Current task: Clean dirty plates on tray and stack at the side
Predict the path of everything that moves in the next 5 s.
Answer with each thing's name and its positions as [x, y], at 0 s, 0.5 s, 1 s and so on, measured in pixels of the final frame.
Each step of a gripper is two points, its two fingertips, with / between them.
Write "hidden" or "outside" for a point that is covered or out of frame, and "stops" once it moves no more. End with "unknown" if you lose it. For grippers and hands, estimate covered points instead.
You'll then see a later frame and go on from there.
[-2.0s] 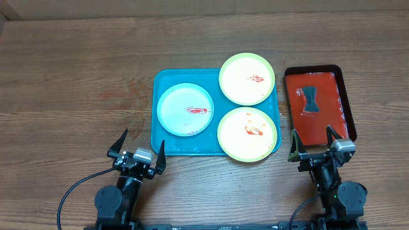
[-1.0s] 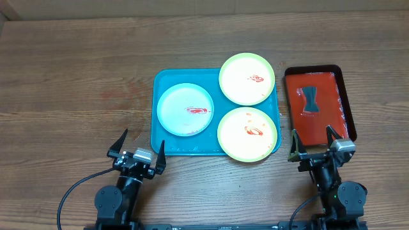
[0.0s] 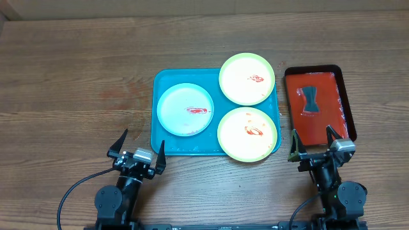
robot's left gripper: [128, 131]/[162, 141] [128, 131]/[162, 141] [128, 131]/[162, 141] [128, 131]/[162, 141] [124, 126]/[159, 136] [124, 102]/[160, 115] [131, 80]/[164, 89] [140, 79]/[170, 83] [143, 95]/[164, 93] [137, 96]/[158, 95] [135, 98]/[157, 97]
robot's right gripper: [294, 131]/[328, 129] [294, 131]/[328, 129] [294, 131]/[328, 129] [294, 131]/[328, 129] [302, 130]/[340, 126] [322, 119]/[368, 118] [313, 85]/[355, 85] [302, 83]/[333, 84] [310, 90]/[328, 91] [305, 105]/[317, 106] [309, 105]/[310, 105]

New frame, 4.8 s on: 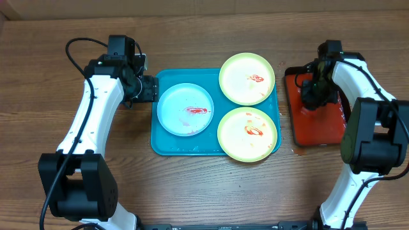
red and dark green sponge: [310, 100] [309, 99] [309, 98] [309, 98] [309, 98] [309, 98] [309, 98] [309, 98] [310, 102] [295, 77] [252, 87]
robot's left gripper: [134, 96]/[156, 95] [138, 105]/[159, 103] [147, 106]/[162, 106] [153, 108]/[163, 108] [155, 105]/[161, 105] [154, 105]/[162, 104] [155, 101]/[168, 100] [164, 108]/[168, 108] [166, 109]/[166, 109] stops
robot's right gripper: [310, 106]/[310, 106] [304, 103]/[315, 105] [304, 101]/[314, 102] [304, 101]/[314, 102] [304, 101]/[314, 102] [304, 101]/[314, 102] [304, 101]/[314, 102] [305, 101]/[313, 102] [309, 105]/[309, 105] [306, 76]/[306, 76] [217, 84]/[217, 84]

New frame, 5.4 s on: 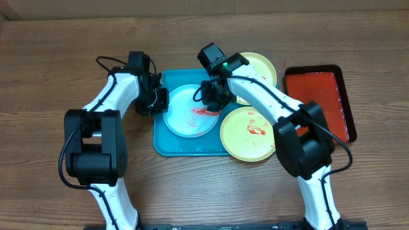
red and dark green sponge: [213, 104] [210, 106] [200, 116] [198, 116] [198, 108] [190, 114] [202, 112] [198, 100] [191, 109] [203, 109] [200, 99]
robot's right gripper: [213, 102]/[213, 102] [210, 106]/[210, 106] [186, 116]/[186, 116] [206, 118]/[207, 118] [193, 99]/[193, 99] [186, 127]/[186, 127] [212, 111]/[212, 111] [195, 92]/[195, 92] [187, 122]/[187, 122] [215, 110]/[215, 110] [195, 90]/[195, 90]

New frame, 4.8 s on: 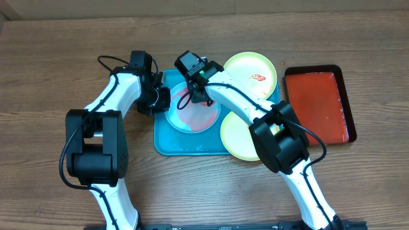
light blue plate: [192, 107] [192, 106] [182, 101] [171, 94] [175, 92] [174, 77] [174, 69] [175, 69] [184, 78] [175, 87] [117, 80]
red and dark green sponge: [205, 96] [193, 104] [226, 83] [279, 50] [292, 53] [294, 54] stops
robot's left gripper: [166, 109]/[167, 109] [166, 109]/[166, 109] [159, 105]/[159, 105] [137, 90]/[137, 90] [152, 83]/[153, 83] [159, 68]/[160, 68] [160, 63]/[160, 63] [160, 63]/[160, 63] [167, 69]/[167, 69] [151, 86]/[151, 86] [90, 94]/[90, 93]
robot's right gripper: [207, 92]/[207, 92] [184, 106]/[184, 106] [220, 69]/[220, 69] [285, 53]/[285, 53] [293, 56]/[294, 56] [295, 57]/[295, 57] stops

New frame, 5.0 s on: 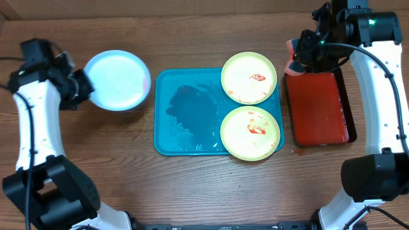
light blue plate: [117, 80] [116, 102] [120, 107] stops
yellow plate: [250, 134] [250, 134] [250, 134] [250, 134] [251, 134] [253, 134] [255, 134] [253, 134] [231, 120] [205, 118] [200, 119]
red and dark green sponge: [294, 57] [295, 59] [295, 59] [295, 59] [295, 60] [295, 60] [295, 60] [295, 61] [283, 63] [247, 71] [224, 88]
robot's left gripper: [90, 94]/[90, 93] [95, 119]/[95, 119] [94, 129]/[104, 119] [133, 85]/[153, 80] [209, 111]/[225, 113] [219, 121]/[229, 122] [227, 125]/[234, 125] [227, 129]/[227, 129] [196, 106]/[196, 106] [173, 117]/[173, 117] [173, 121]/[173, 121]
robot's right gripper: [296, 60]/[296, 60] [296, 61]/[296, 61] [296, 62]/[296, 62] [296, 62]/[296, 62] [296, 63]/[296, 63] [296, 63]/[296, 63] [296, 63]/[296, 63] [296, 63]/[296, 63] [287, 63]/[287, 63] [246, 68]/[246, 68] [223, 87]/[223, 87]

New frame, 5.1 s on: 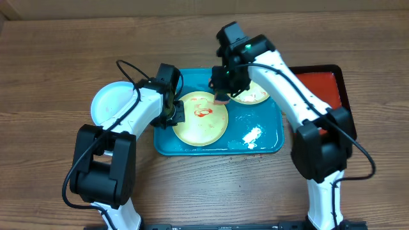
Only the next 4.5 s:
yellow plate: [200, 119] [199, 119] [196, 118] [197, 118] [198, 116] [198, 116] [197, 117] [197, 118] [197, 115] [194, 112]
red and dark green sponge: [220, 91] [216, 108] [207, 106] [200, 122] [208, 113] [207, 109] [196, 121] [193, 129] [211, 115] [201, 98]
robot's right gripper: [219, 91]/[219, 91] [215, 109]/[215, 109] [202, 106]/[202, 106] [191, 134]/[191, 134] [221, 112]/[221, 112] [200, 101]/[200, 101] [181, 121]/[181, 121] [190, 134]/[191, 134] [214, 110]/[214, 110] [192, 100]/[193, 100]

